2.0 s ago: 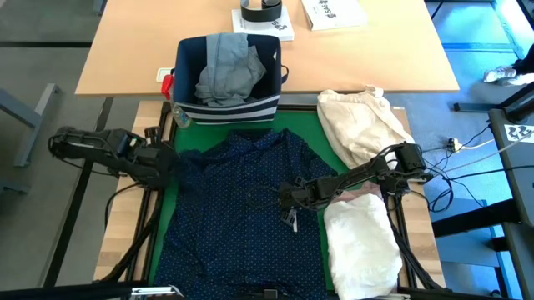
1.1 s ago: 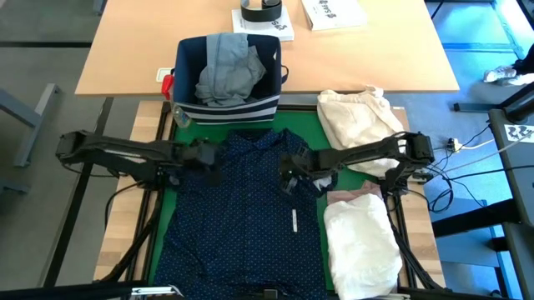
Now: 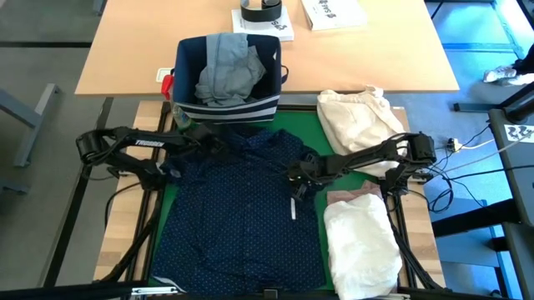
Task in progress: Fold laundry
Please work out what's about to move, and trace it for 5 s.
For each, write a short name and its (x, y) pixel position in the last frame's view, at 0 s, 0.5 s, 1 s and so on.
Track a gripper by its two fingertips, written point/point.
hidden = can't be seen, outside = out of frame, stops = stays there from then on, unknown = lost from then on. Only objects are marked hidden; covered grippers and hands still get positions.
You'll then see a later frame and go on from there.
robot's left gripper: (216, 139)/(221, 143) (230, 150)/(232, 155) (222, 201)/(222, 208) (220, 198)/(221, 205) (215, 201)/(217, 208) (218, 195)/(219, 203) (209, 168)/(212, 176) (216, 170)/(221, 178) (217, 181)/(222, 189) (208, 201)/(212, 208) (206, 201)/(211, 207)
robot's right gripper: (291, 184)/(295, 176) (273, 177)/(275, 169) (281, 223)/(281, 213) (284, 215)/(284, 206) (287, 216)/(288, 207) (288, 204)/(288, 194) (304, 171)/(307, 163) (319, 174)/(324, 168) (297, 167)/(301, 161) (279, 160)/(283, 154) (295, 161)/(299, 155)

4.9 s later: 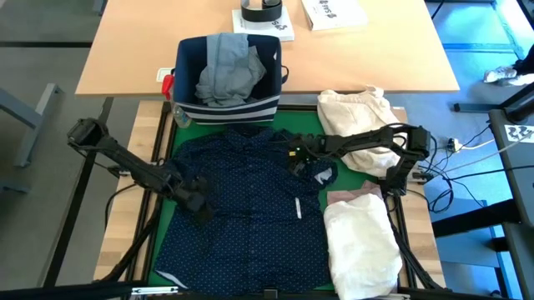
navy polka-dot shirt: (244, 212) (246, 210) (245, 209) (244, 209) (240, 206) (235, 206) stops
robot's left gripper: (205, 204)/(210, 211) (208, 190)/(213, 197) (210, 190)/(214, 196) (196, 222)/(200, 228) (179, 222)/(183, 228) (182, 215)/(185, 223) (230, 220)/(234, 227) (264, 244)/(269, 251) (263, 246)/(268, 252) (269, 252)/(274, 258) (277, 258)/(283, 264)
robot's right gripper: (290, 160)/(295, 154) (306, 164)/(312, 158) (292, 157)/(298, 151) (283, 161)/(288, 156) (290, 157)/(296, 152) (282, 161)/(287, 154) (312, 184)/(311, 175) (325, 193)/(320, 185) (318, 186)/(317, 182) (299, 167)/(299, 166) (300, 169)/(300, 169)

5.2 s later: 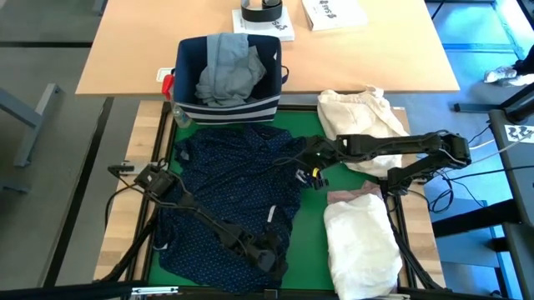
navy polka-dot shirt: (230, 206) (230, 206) (227, 205) (222, 200) (216, 198) (210, 197) (206, 197) (205, 197) (205, 197) (207, 198) (214, 203)
robot's left gripper: (277, 258)/(280, 263) (270, 266)/(270, 266) (255, 269)/(255, 269) (229, 273)/(229, 273) (195, 233)/(195, 233) (164, 223)/(164, 223) (141, 222)/(141, 222) (135, 228)/(139, 233) (182, 215)/(187, 221) (208, 216)/(211, 219) (210, 237)/(211, 241)
robot's right gripper: (300, 169)/(300, 169) (302, 169)/(302, 169) (311, 163)/(311, 163) (313, 158)/(313, 157) (276, 145)/(276, 145) (233, 131)/(233, 130) (211, 124)/(212, 124) (213, 134)/(217, 128) (249, 164)/(251, 153) (269, 153)/(272, 145) (301, 175)/(302, 167)

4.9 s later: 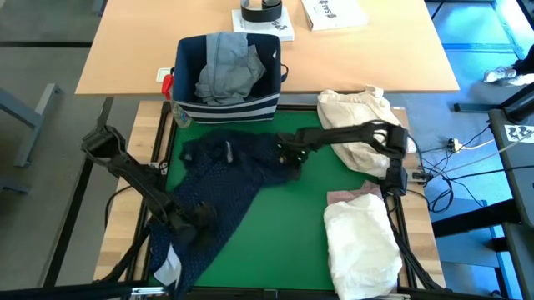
navy polka-dot shirt: (214, 203) (218, 206) (222, 210) (225, 213) (225, 213) (225, 213) (225, 213) (225, 213) (223, 211) (220, 209) (218, 206)
robot's left gripper: (211, 232)/(212, 235) (201, 253)/(201, 256) (249, 221)/(250, 225) (277, 198)/(279, 204) (258, 183)/(260, 189) (253, 184)/(255, 190) (252, 195)/(254, 198) (254, 177)/(254, 177) (237, 143)/(237, 143) (229, 135)/(229, 135) (230, 136)/(230, 136)
robot's right gripper: (292, 170)/(294, 162) (313, 177)/(315, 168) (317, 182)/(316, 173) (321, 188)/(319, 179) (320, 182)/(319, 173) (317, 172)/(319, 162) (316, 172)/(317, 163) (318, 187)/(315, 177) (317, 191)/(314, 182) (311, 187)/(308, 177) (309, 181)/(306, 172)

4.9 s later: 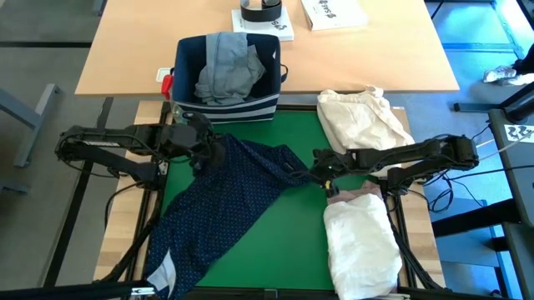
robot's left gripper: (230, 136)/(230, 136) (230, 137)/(230, 137) (206, 129)/(206, 129) (202, 144)/(202, 144) (197, 129)/(197, 129) (195, 130)/(201, 133) (191, 140)/(199, 144) (201, 167)/(208, 168) (206, 162)/(212, 164) (202, 140)/(202, 140) (192, 150)/(197, 153)
robot's right gripper: (312, 181)/(309, 172) (305, 178)/(305, 176) (308, 175)/(308, 175) (305, 168)/(305, 168) (302, 152)/(302, 151) (302, 156)/(302, 155) stops

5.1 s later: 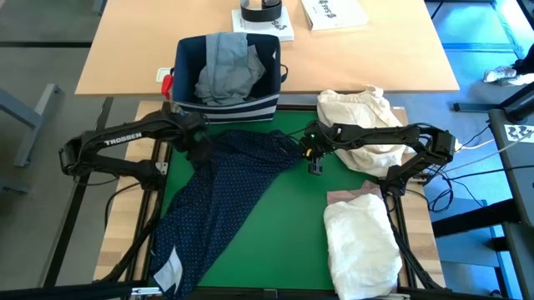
navy polka-dot shirt: (217, 202) (217, 202) (217, 202) (218, 202) (232, 194) (243, 187) stops
robot's left gripper: (190, 150)/(196, 153) (205, 166)/(210, 171) (198, 204)/(202, 210) (190, 216)/(193, 222) (206, 221)/(209, 227) (216, 207)/(220, 212) (220, 192)/(224, 197) (224, 204)/(224, 204) (199, 193)/(199, 194) (195, 207)/(198, 213) (190, 207)/(194, 213)
robot's right gripper: (302, 158)/(302, 157) (306, 154)/(307, 149) (286, 162)/(289, 155) (258, 178)/(264, 171) (280, 156)/(284, 148) (278, 170)/(281, 162) (270, 201)/(272, 190) stops

